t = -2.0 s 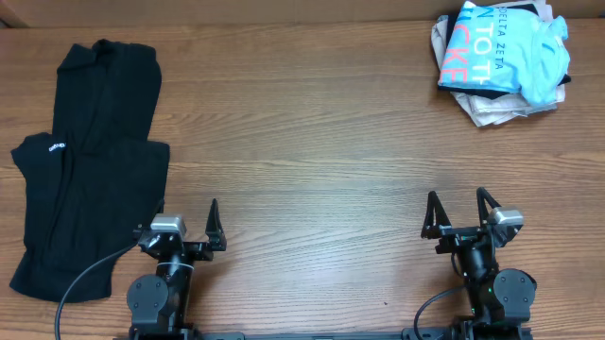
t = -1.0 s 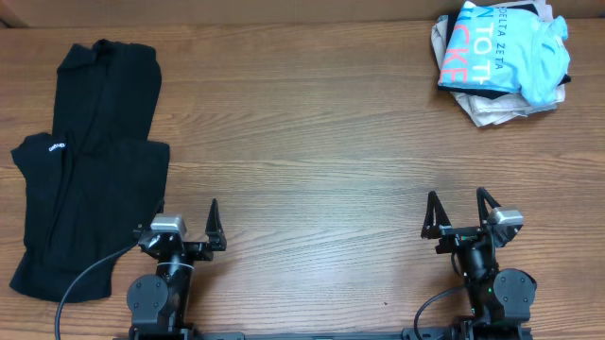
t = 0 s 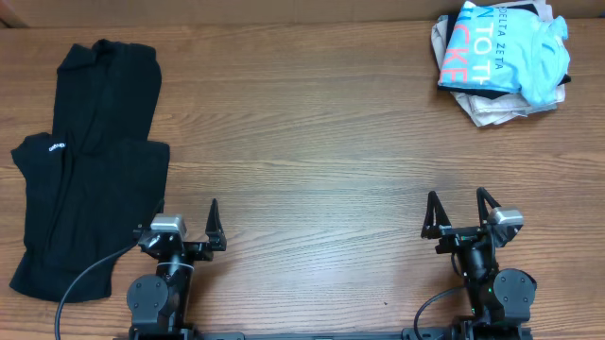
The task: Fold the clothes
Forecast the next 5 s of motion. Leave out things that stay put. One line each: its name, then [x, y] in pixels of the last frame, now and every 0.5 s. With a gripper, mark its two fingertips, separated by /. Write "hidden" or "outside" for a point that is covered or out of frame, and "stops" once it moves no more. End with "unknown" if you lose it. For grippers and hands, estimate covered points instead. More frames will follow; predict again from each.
black t-shirt: [92, 172] [92, 172] [92, 172] [92, 172] [92, 172] [92, 172] [92, 172] [92, 172] [92, 172] [92, 171] [114, 144]
robot's left gripper: [164, 200]/[213, 200] [164, 200]/[213, 200] [164, 200]/[213, 200] [164, 200]/[213, 200] [167, 200]/[216, 202] [159, 193]/[211, 194] [165, 143]/[215, 144] [157, 147]/[198, 142] [153, 156]/[184, 151] [166, 151]/[166, 151] [230, 102]/[231, 102]
robot's right gripper: [431, 193]/[477, 189] [431, 193]/[477, 189] [431, 193]/[477, 189] [432, 192]/[478, 189] [417, 199]/[462, 187] [420, 172]/[465, 157] [392, 107]/[425, 99] [347, 112]/[368, 111] [318, 127]/[342, 124] [323, 124]/[345, 122] [353, 116]/[371, 118]

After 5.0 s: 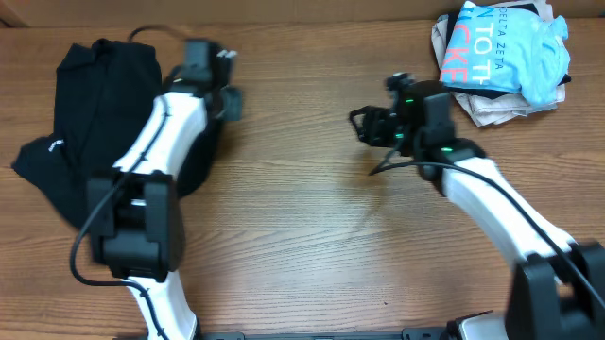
black t-shirt: [114, 144] [212, 115] [219, 117] [219, 117] [219, 117] [219, 117] [219, 117] [222, 118] [226, 119] [229, 120] [234, 124]
robot's left gripper: [230, 102]/[231, 102] [327, 52]/[341, 58] [245, 95]/[287, 104] [138, 115]/[177, 106] [133, 124]/[167, 115] [150, 138]/[167, 134] [159, 168]/[160, 168] [203, 183]/[203, 183] [255, 211]/[255, 211] [263, 213]/[263, 213] [234, 206]/[241, 208]
robot's right gripper: [353, 116]/[371, 118] [393, 117]/[417, 123] [389, 118]/[414, 123] [367, 120]/[392, 123] [366, 120]/[391, 122] [366, 119]/[391, 121] [366, 121]/[391, 123] [367, 135]/[392, 138] [377, 139]/[402, 144] [409, 135]/[432, 146] [371, 142]/[394, 149]

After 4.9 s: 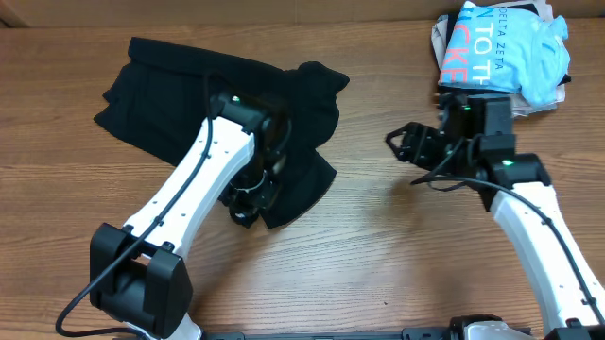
black t-shirt: [233, 123] [235, 129] [235, 129] [235, 129] [253, 127] [275, 122] [293, 119] stops
robot's left gripper: [243, 213]/[246, 214] [201, 177]/[243, 183] [204, 150]/[251, 155] [207, 145]/[254, 150] [199, 137]/[246, 140] [170, 115]/[214, 112] [169, 121]/[202, 116] [173, 127]/[189, 124] [163, 128]/[164, 128] [153, 113]/[172, 111] [167, 123]/[175, 123]
robot's right gripper: [383, 140]/[405, 147] [331, 156]/[354, 164] [319, 163]/[338, 172] [322, 171]/[323, 172] [383, 137]/[383, 137] [408, 105]/[436, 120] [389, 119]/[419, 131] stops

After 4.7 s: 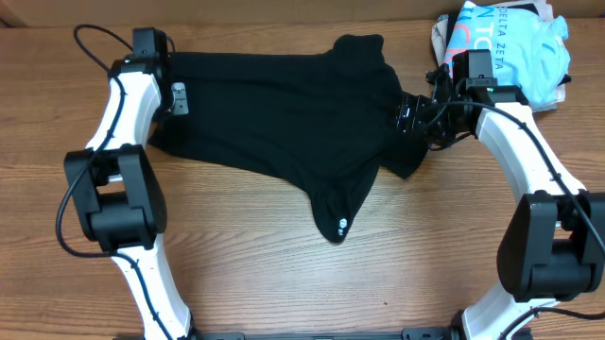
black t-shirt: [293, 119] [293, 119] [293, 119] [294, 120] [295, 121] [296, 120] [283, 103] [267, 79] [279, 67] [278, 42] [268, 39]
robot's left gripper: [158, 115]/[176, 113] [170, 127]/[171, 127] [152, 143]/[152, 143] [155, 161]/[155, 161] [153, 159]/[153, 159] [156, 156]/[156, 156] [107, 71]/[108, 71] [20, 42]/[20, 42] outside outside [96, 9]/[96, 9]
robot's right gripper: [388, 121]/[417, 132] [389, 121]/[416, 132] [389, 139]/[409, 148] [347, 193]/[372, 194] [345, 225]/[362, 224] [351, 226]/[351, 226] [408, 97]/[408, 97] [513, 44]/[513, 44] [540, 3]/[540, 3] outside outside

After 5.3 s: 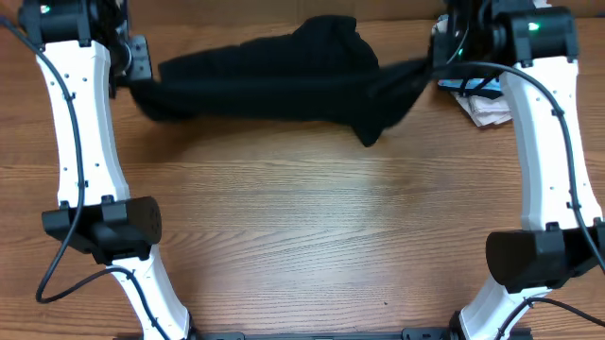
black t-shirt: [284, 79] [281, 103] [280, 133] [280, 133] [279, 129] [278, 124] stops
robot's left gripper: [130, 85]/[130, 85] [138, 142]/[138, 142] [154, 210]/[155, 210] [161, 221]/[161, 221] [150, 173]/[150, 173] [145, 155]/[145, 155] [126, 159]/[165, 136] [158, 193]/[195, 176] [172, 211]/[205, 195] [161, 200]/[193, 186] [163, 202]/[186, 192]
robot's right gripper: [438, 69]/[438, 69] [416, 141]/[416, 141] [413, 208]/[413, 208] [402, 180]/[402, 180] [383, 129]/[383, 129] [374, 115]/[374, 115] [358, 118]/[397, 118] [372, 150]/[409, 153] [373, 163]/[396, 164] [378, 159]/[388, 159] [383, 160]/[384, 160]

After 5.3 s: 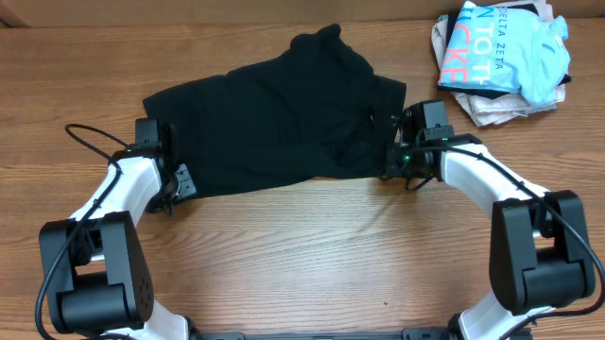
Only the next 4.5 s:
black t-shirt: [278, 124] [281, 149] [284, 173] [281, 181] stops
robot's left gripper: [174, 199]/[174, 199] [156, 220]/[156, 220] [147, 240]/[148, 240] [122, 246]/[166, 233] [122, 148]/[171, 136] [132, 102]/[176, 95] [136, 129]/[171, 123] [145, 137]/[169, 133] stops
robot's right gripper: [386, 164]/[386, 164] [422, 191]/[422, 191] [428, 223]/[431, 224] [419, 213]/[445, 225] [388, 103]/[418, 103] [363, 82]/[391, 80] [365, 87]/[393, 86] [365, 87]/[393, 85] [363, 92]/[391, 90] [363, 92]/[391, 90]

